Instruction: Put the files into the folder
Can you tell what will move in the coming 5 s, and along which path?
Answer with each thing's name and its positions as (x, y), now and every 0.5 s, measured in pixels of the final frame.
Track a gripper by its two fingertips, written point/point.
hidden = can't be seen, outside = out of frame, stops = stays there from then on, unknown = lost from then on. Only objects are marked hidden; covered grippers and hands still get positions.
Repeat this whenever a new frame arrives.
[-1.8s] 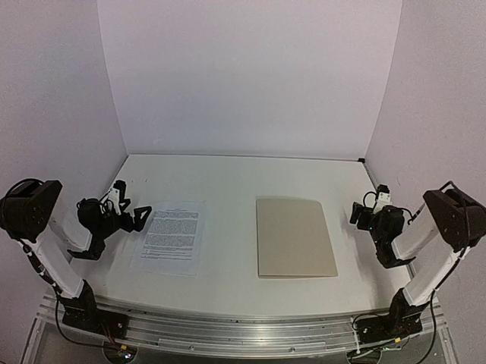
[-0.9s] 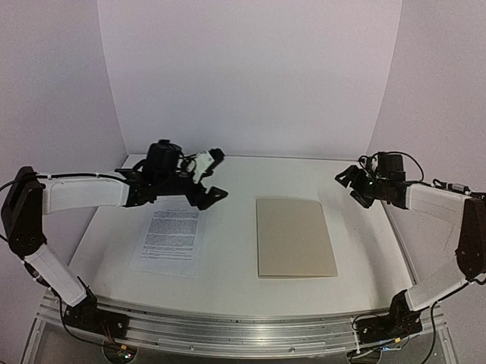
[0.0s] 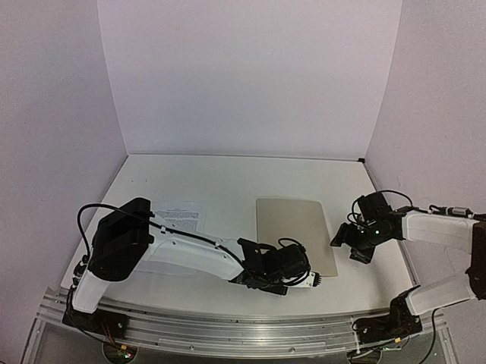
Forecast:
beige folder: (294, 237) (294, 237) (295, 236) (299, 234) (296, 233) (310, 219) (303, 214) (284, 218) (274, 222) (271, 222) (269, 225)
robot's left gripper: (286, 261)/(281, 283) (283, 262)/(280, 275) (282, 266)/(282, 267) (290, 255)/(290, 256) (288, 255)/(288, 255) (273, 226)/(270, 258) (208, 193)/(220, 203) (207, 204)/(221, 205) (196, 190)/(210, 191) (194, 191)/(208, 192) (187, 186)/(201, 189)
robot's right gripper: (331, 243)/(351, 255) (334, 249)/(353, 262) (328, 252)/(347, 272) (325, 250)/(336, 273) (328, 249)/(328, 250) (337, 198)/(338, 198) (289, 206)/(290, 206) (242, 224)/(248, 222) (183, 243)/(212, 231) (232, 170)/(263, 171) (264, 216)/(282, 215)

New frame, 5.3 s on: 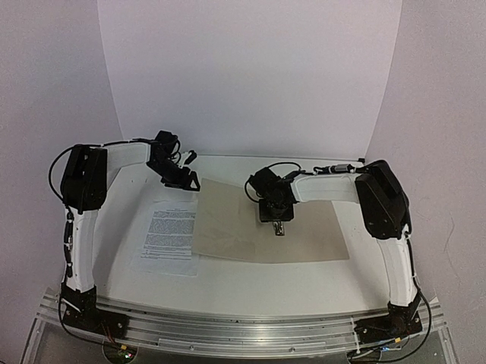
beige folder: (269, 226) (276, 232) (283, 238) stops
printed paper sheet: (170, 237) (170, 237) (170, 237) (170, 237) (170, 237) (170, 237) (169, 237) (168, 237) (167, 237) (166, 236) (177, 213)
robot's left gripper: (185, 187)/(199, 190) (179, 183)/(193, 186) (168, 188)/(184, 192) (146, 202)/(167, 202) (140, 225)/(158, 219) (142, 225)/(158, 220) (142, 225)/(157, 220) (142, 225)/(158, 220) (142, 225)/(158, 220) (142, 225)/(158, 220) (137, 197)/(154, 192)
robot's right gripper: (268, 216)/(281, 215) (281, 223)/(290, 223) (288, 230)/(299, 228) (248, 194)/(271, 195) (193, 231)/(209, 235) (190, 228)/(204, 234) (188, 232)/(202, 239) (186, 230)/(198, 236) (181, 231)/(192, 237) (183, 236)/(184, 236) (181, 218)/(181, 218)

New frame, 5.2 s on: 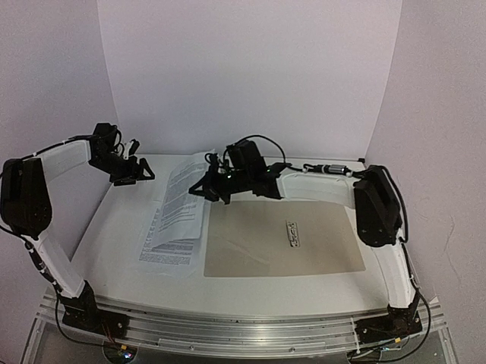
printed paper sheet: (182, 201) (276, 200) (297, 214) (296, 216) (293, 221) (287, 231) (287, 233) (288, 234) (288, 234) (286, 233) (281, 228)
robot's left gripper: (135, 182)/(153, 178) (191, 188)/(206, 205) (214, 228)/(218, 254) (222, 237)/(224, 260) (236, 234)/(237, 255) (212, 235)/(212, 251) (205, 242)/(208, 253) (209, 234)/(221, 235) (207, 240)/(221, 239) stops
robot's right gripper: (192, 192)/(192, 192) (291, 194)/(291, 194) (306, 206)/(306, 206) (306, 215)/(306, 215) (305, 222)/(305, 222) (299, 221)/(300, 221) (302, 230)/(306, 231) (302, 231)/(307, 233) (303, 233)/(307, 234) (303, 239)/(308, 240) (298, 235)/(299, 235)

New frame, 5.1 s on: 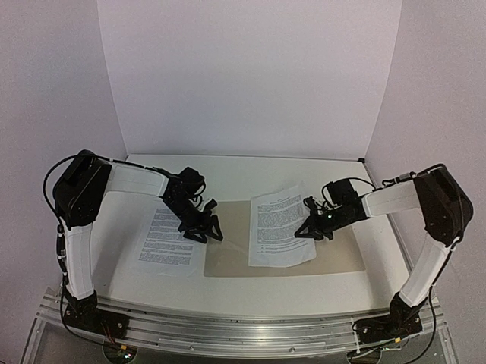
printed paper sheet: (280, 227) (264, 232) (253, 225) (245, 230) (241, 233) (241, 235) (242, 238) stops
robot's right gripper: (296, 234)/(297, 234) (279, 239)/(279, 239) (266, 232)/(267, 232) (257, 242)/(257, 243) (255, 240)/(256, 240) (256, 245)/(256, 245) (257, 247)/(257, 248) (255, 240)/(261, 249) (256, 243)/(275, 254) (268, 257)/(277, 261) (269, 261)/(270, 262)

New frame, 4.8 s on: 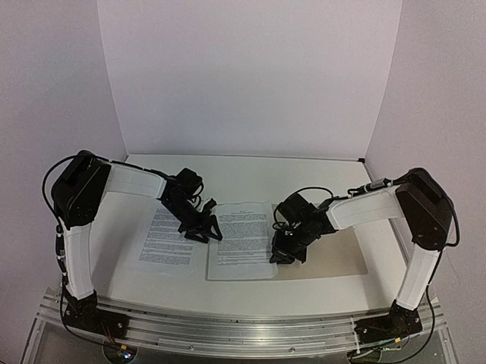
robot's left gripper: (208, 242)/(221, 239) (208, 242)/(221, 239) (208, 242)/(221, 239) (203, 234)/(216, 235) (257, 210)/(268, 216) (266, 222)/(276, 228) (265, 232)/(276, 237) stops
robot's right gripper: (271, 261)/(272, 262) (267, 261)/(270, 262) (268, 253)/(281, 259) (290, 232)/(301, 237) (297, 237)/(303, 240) (296, 242)/(299, 244) (294, 246)/(297, 247) (295, 248)/(295, 248) (296, 249)/(297, 250) stops

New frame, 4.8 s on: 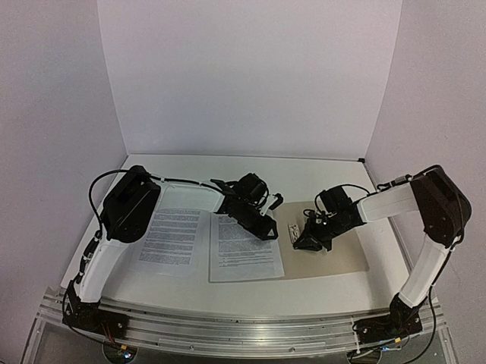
printed paper sheet: (245, 242) (245, 240) (245, 238) (243, 234) (240, 230) (240, 230) (242, 231) (242, 229) stops
robot's left gripper: (263, 232)/(274, 238) (263, 231)/(273, 238) (262, 229)/(273, 237) (257, 224)/(267, 232) (252, 218)/(262, 226) (256, 224)/(265, 234) (260, 229)/(269, 240) (278, 215)/(292, 223) (285, 223)/(299, 231) (288, 226)/(295, 232) (290, 232)/(292, 234)
robot's right gripper: (297, 246)/(300, 248) (298, 249)/(298, 249) (298, 247)/(299, 248) (296, 251)/(296, 252) (292, 254)/(292, 254) stops

